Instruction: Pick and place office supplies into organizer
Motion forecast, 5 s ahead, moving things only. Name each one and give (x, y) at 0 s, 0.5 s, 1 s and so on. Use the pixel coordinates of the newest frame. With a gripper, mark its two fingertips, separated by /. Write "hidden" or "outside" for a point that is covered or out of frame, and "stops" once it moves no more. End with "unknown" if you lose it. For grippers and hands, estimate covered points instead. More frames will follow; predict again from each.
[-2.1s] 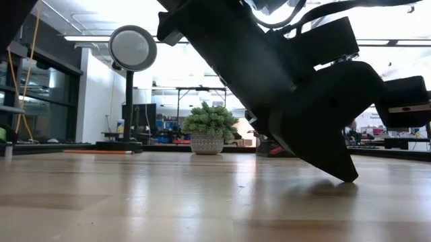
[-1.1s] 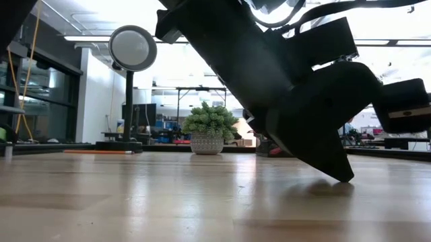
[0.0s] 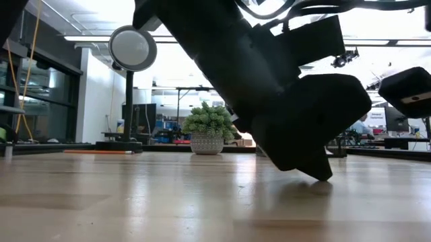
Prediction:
orange pencil: hidden hidden hidden hidden hidden (383, 115) (306, 73) (283, 108) (260, 142) (244, 163) (245, 163)
robot's left gripper: (295, 195)/(310, 214) (290, 192)/(301, 213) (263, 185)/(267, 206) (260, 184)/(265, 205) (240, 178)/(241, 200) (221, 174)/(222, 195) (219, 174)/(220, 195) (219, 174)/(220, 195) (216, 164)/(215, 185) (210, 158)/(190, 176) (225, 155)/(197, 166)
robot's right gripper: outside outside outside outside outside (343, 104)/(343, 104) (306, 31)/(306, 31) (305, 19)/(305, 19) (322, 63)/(322, 63) (332, 65)/(332, 65) (334, 64)/(334, 64)

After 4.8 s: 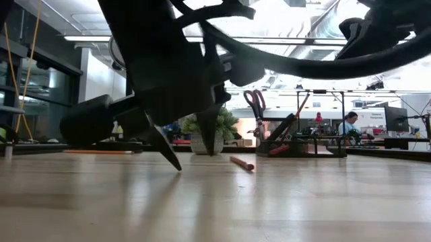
orange pencil: (242, 163) (249, 163) (249, 163) (249, 163) (249, 163) (249, 163) (249, 163) (250, 163) (250, 163) (258, 165) (253, 165)
robot's left gripper: (211, 155)/(184, 167) (254, 140)/(226, 151) (285, 129)/(255, 140) (290, 140)/(260, 149) (284, 154)/(255, 162) (279, 162)/(252, 168) (277, 163)/(251, 169) (268, 170)/(259, 172) (265, 180)/(256, 181) (256, 183)/(254, 183) (253, 166)/(253, 166)

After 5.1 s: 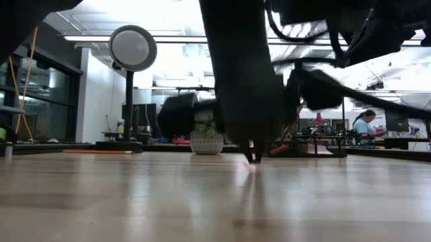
orange pencil: (251, 165) (255, 124) (265, 97) (275, 71) (285, 44) (278, 65) (274, 85) (273, 106) (269, 115) (269, 115) (287, 119)
robot's left gripper: (255, 161)/(255, 161) (252, 123)/(252, 123) (245, 88)/(245, 88) (261, 50)/(261, 50) (294, 8)/(294, 8) (279, 32)/(279, 32) (278, 48)/(278, 48) (278, 71)/(278, 71) (274, 84)/(274, 84) stops
robot's right gripper: (339, 66)/(339, 66) (342, 71)/(342, 71) (336, 65)/(336, 65) (333, 61)/(333, 61) (333, 80)/(333, 80) (330, 72)/(330, 72) stops

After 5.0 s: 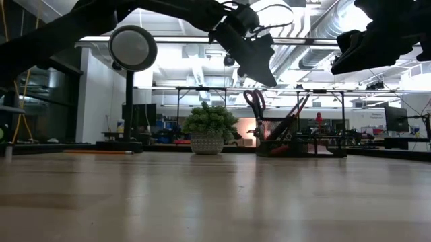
robot's left gripper: (271, 85)/(274, 85) (254, 87)/(255, 86) (216, 84)/(216, 84) (195, 86)/(194, 86) (143, 108)/(142, 108) (105, 115)/(105, 115) (134, 118)/(134, 118) (143, 133)/(141, 134) (151, 139)/(148, 140) (146, 140)/(142, 141) (141, 146)/(137, 146)
robot's right gripper: (331, 72)/(331, 72) (336, 78)/(336, 78) (336, 78)/(336, 78) (340, 91)/(340, 91) (336, 91)/(336, 91) (331, 79)/(331, 79) (331, 79)/(331, 79) (331, 78)/(331, 78) (332, 80)/(332, 80) stops

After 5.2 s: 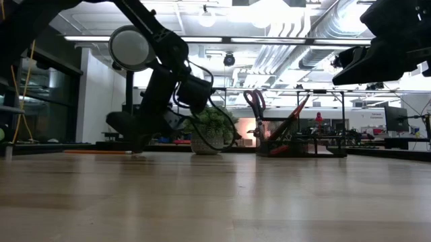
orange pencil: (99, 152) (99, 152) (99, 152) (99, 152) (99, 152) (98, 152) (96, 152) (101, 149) (136, 121) (219, 73) (270, 63)
robot's left gripper: (139, 149)/(133, 151) (134, 149)/(127, 152) (133, 152)/(126, 153) (133, 155)/(127, 156) (133, 156)/(127, 157) (130, 157)/(128, 157) (126, 156)/(125, 156) (123, 154)/(123, 154) (154, 119)/(154, 119) (243, 37)/(243, 37) (281, 28)/(281, 28)
robot's right gripper: (333, 82)/(333, 82) (334, 82)/(334, 82) (334, 81)/(334, 81) (335, 81)/(335, 81) (335, 81)/(335, 81) (335, 81)/(335, 81) (335, 81)/(335, 81) (335, 82)/(335, 82) (337, 86)/(337, 86) (339, 89)/(339, 89) (342, 90)/(342, 90)

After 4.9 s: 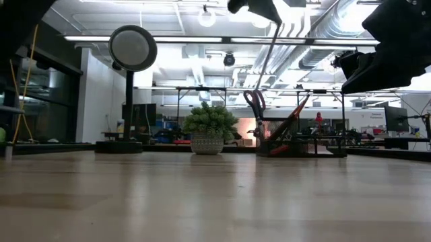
orange pencil: (267, 59) (280, 77) (276, 96) (273, 110) (274, 118) (278, 120) (287, 122) stops
robot's left gripper: (280, 20)/(280, 20) (285, 42)/(285, 42) (283, 65)/(283, 65) (280, 77)/(280, 77) (281, 88)/(281, 88) (281, 88)/(283, 88) (278, 80)/(282, 81) (302, 53)/(303, 53) (286, 111)/(286, 111) (248, 92)/(248, 92) (181, 53)/(181, 53)
robot's right gripper: (342, 90)/(342, 90) (342, 90)/(342, 90) (342, 90)/(342, 90) (342, 90)/(342, 90) (341, 87)/(341, 87) (341, 87)/(341, 87) (342, 90)/(342, 90) (342, 92)/(342, 92) (342, 99)/(342, 99) (338, 92)/(338, 92) (337, 90)/(337, 90)

